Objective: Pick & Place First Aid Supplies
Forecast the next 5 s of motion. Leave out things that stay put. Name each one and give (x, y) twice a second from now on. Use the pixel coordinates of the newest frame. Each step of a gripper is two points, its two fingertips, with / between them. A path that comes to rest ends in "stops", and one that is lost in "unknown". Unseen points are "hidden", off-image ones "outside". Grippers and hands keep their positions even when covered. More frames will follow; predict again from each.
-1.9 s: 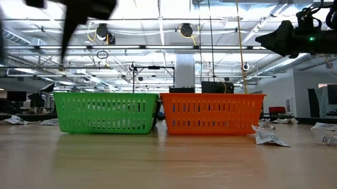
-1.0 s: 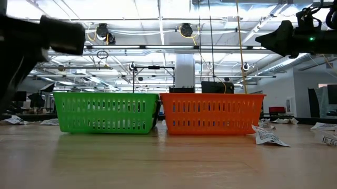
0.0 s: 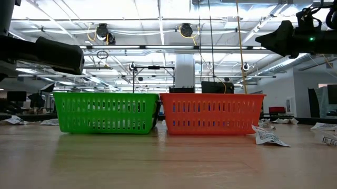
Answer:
white flat packet: hidden hidden (73, 61) (121, 70) (122, 93) (120, 109) (119, 113) stops
robot's left gripper: outside outside (54, 69)/(54, 69) (111, 70)/(111, 70) (105, 94)/(105, 93) (109, 92)/(100, 87) (87, 77)/(66, 67) outside outside outside outside

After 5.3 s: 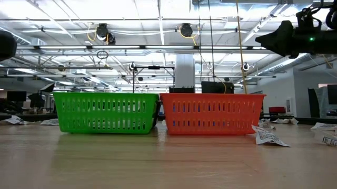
robot's left gripper: outside outside outside (100, 63)/(100, 63) (121, 93)/(121, 93) (121, 98)/(118, 95) (127, 82)/(140, 74) (92, 91)/(104, 87) (58, 101)/(70, 101) (46, 113)/(58, 116) (50, 122)/(59, 124)

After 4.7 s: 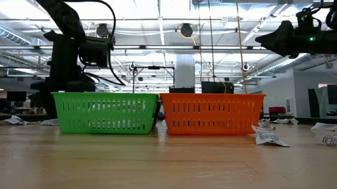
white printed packet: (52, 122) (52, 118) (59, 106) (83, 88) (110, 88) (127, 97) hidden hidden hidden hidden hidden
robot's left gripper: (51, 120)/(63, 122) (53, 123)/(56, 123) (56, 106)/(56, 106) (75, 86)/(75, 86) (118, 80)/(118, 80) (126, 98)/(126, 98) (134, 103)/(133, 103) (133, 102)/(132, 101) (119, 89)/(117, 87) (69, 93)/(63, 91) (34, 98)/(29, 98)

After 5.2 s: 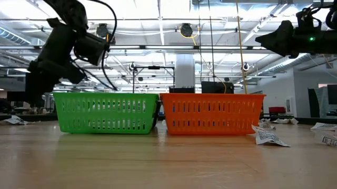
crumpled white printed packet: (15, 120) (15, 120) (15, 120) (17, 117) (30, 109) (43, 99) (56, 87) (105, 77) (122, 90) hidden hidden
robot's left gripper: (22, 101)/(25, 102) (21, 102)/(34, 107) (12, 108)/(24, 118) (17, 118)/(27, 126) (23, 123)/(24, 123) (46, 95)/(46, 95) (63, 87)/(63, 87) (108, 76)/(108, 76) (132, 84)/(132, 84) (132, 105)/(132, 105) (127, 102)/(122, 101)

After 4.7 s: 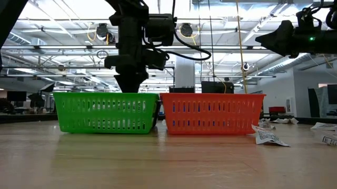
small white packet: hidden hidden hidden hidden hidden hidden hidden hidden (100, 87) (120, 84) hidden
robot's left gripper: (132, 105)/(131, 105) (126, 94)/(120, 93) (123, 91)/(115, 88) (99, 95)/(90, 94) (98, 108)/(89, 108) (94, 122)/(82, 123) (88, 123)/(87, 123) (86, 95)/(85, 95) (96, 92)/(96, 92) (125, 80)/(125, 80) (125, 105)/(124, 105)

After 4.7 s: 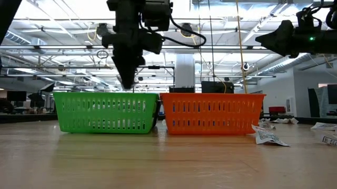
small white packet: hidden hidden hidden hidden hidden hidden hidden hidden (111, 95) (116, 88) (121, 82)
robot's left gripper: (128, 88)/(128, 88) (117, 113)/(117, 113) (120, 106)/(114, 106) (132, 85)/(125, 82) (124, 92)/(123, 91) (120, 107)/(119, 107) (113, 121)/(111, 121) (113, 121)/(113, 121) (108, 99)/(108, 99) (109, 92)/(109, 91) (120, 83)/(119, 83)

